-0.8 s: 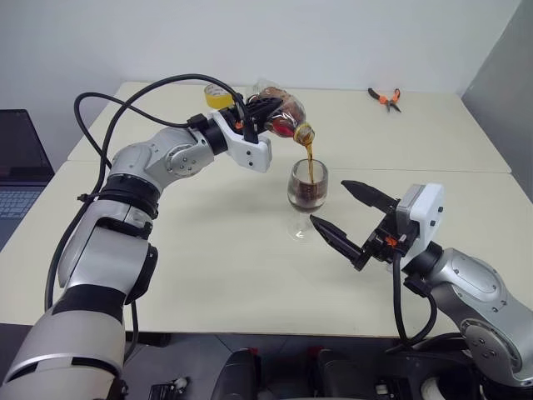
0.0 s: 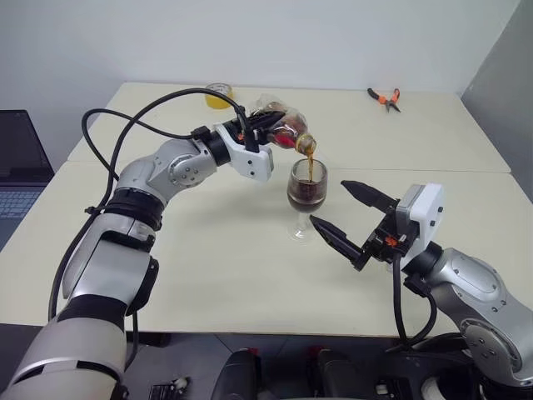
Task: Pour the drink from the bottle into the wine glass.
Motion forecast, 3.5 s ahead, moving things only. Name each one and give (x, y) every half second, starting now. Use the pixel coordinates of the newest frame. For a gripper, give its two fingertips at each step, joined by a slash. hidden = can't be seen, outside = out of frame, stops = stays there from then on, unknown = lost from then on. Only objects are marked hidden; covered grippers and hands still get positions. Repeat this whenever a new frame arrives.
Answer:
plastic bottle with red label: (280, 123) (277, 129) (236, 136) (206, 157) (197, 165) stops
left gripper: (285, 113)/(277, 133) (281, 117)/(275, 138) (229, 133)/(247, 144) (193, 155)/(216, 157) (185, 161)/(207, 162) (175, 161)/(215, 160) (170, 171)/(215, 169) (167, 188)/(215, 187)
right gripper: (310, 215)/(341, 182) (308, 215)/(339, 181) (299, 217)/(328, 177) (294, 220)/(321, 179) (292, 226)/(317, 187) (291, 227)/(316, 188) (300, 237)/(324, 198) (330, 244)/(358, 219)

